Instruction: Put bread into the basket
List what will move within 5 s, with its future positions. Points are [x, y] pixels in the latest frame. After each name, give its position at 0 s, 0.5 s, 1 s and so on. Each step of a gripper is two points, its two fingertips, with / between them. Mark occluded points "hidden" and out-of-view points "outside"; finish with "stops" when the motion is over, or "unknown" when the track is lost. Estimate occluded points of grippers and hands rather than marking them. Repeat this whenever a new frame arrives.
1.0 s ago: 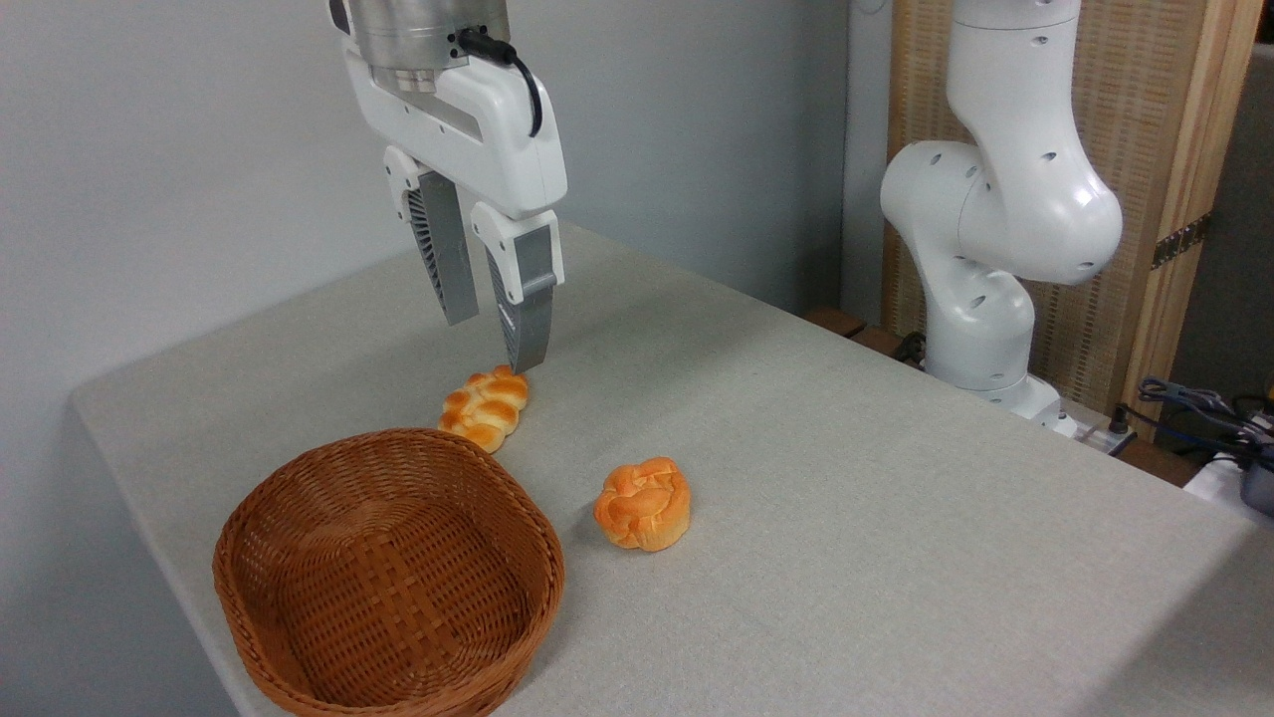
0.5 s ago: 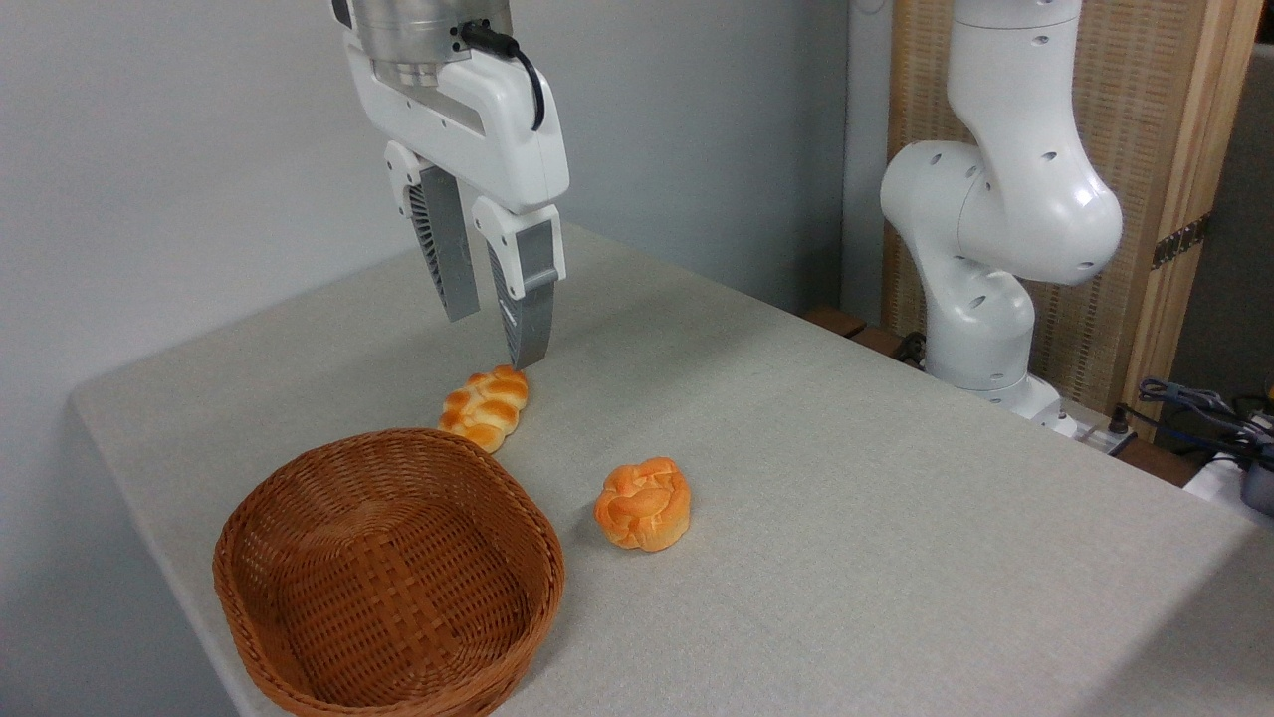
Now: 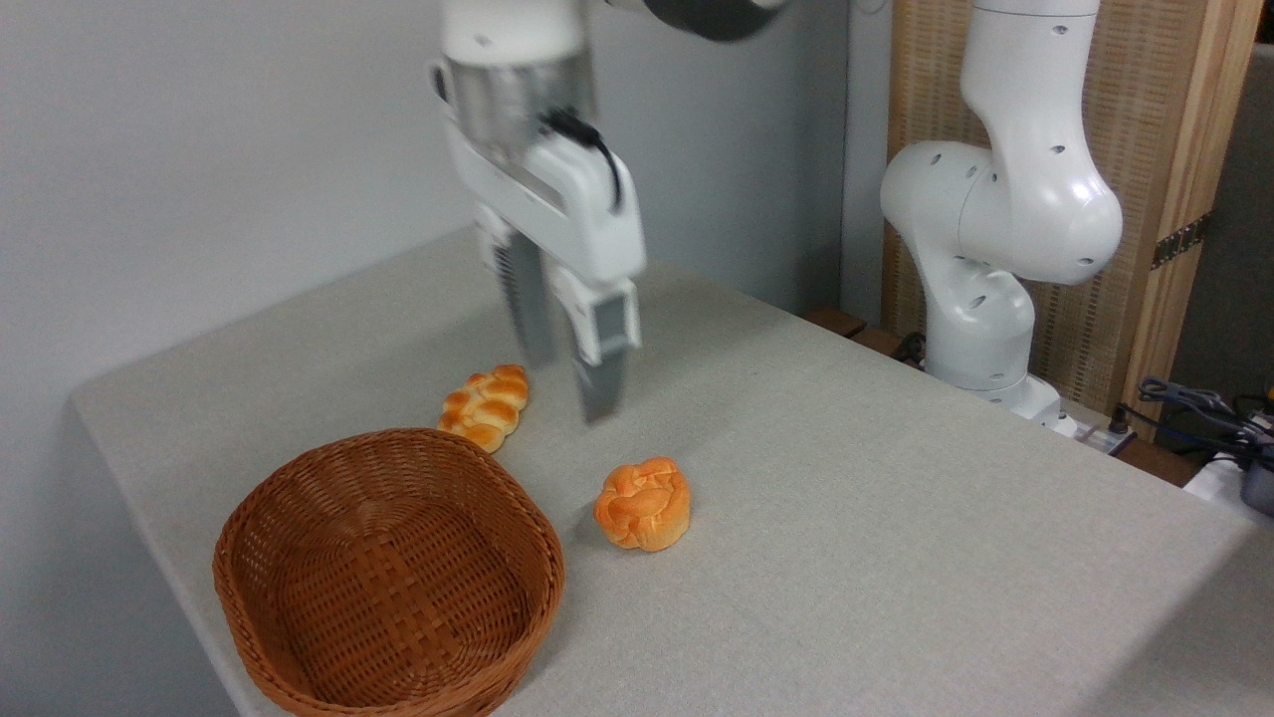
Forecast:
round orange knotted bread roll: [643, 504] [643, 504] [640, 498] [635, 484] [635, 482] [629, 472] [567, 510] [491, 561] [415, 611] [411, 642] [414, 647]
white gripper with grey fingers: [538, 366]/[597, 422] [609, 458]/[659, 520] [618, 472]/[662, 528] [620, 477]/[658, 527] [621, 476]/[655, 524] [615, 460]/[642, 497] [549, 483]/[584, 529] [470, 516]/[515, 578] [390, 549]/[446, 628] [393, 513]/[454, 596] [442, 417]/[503, 484]

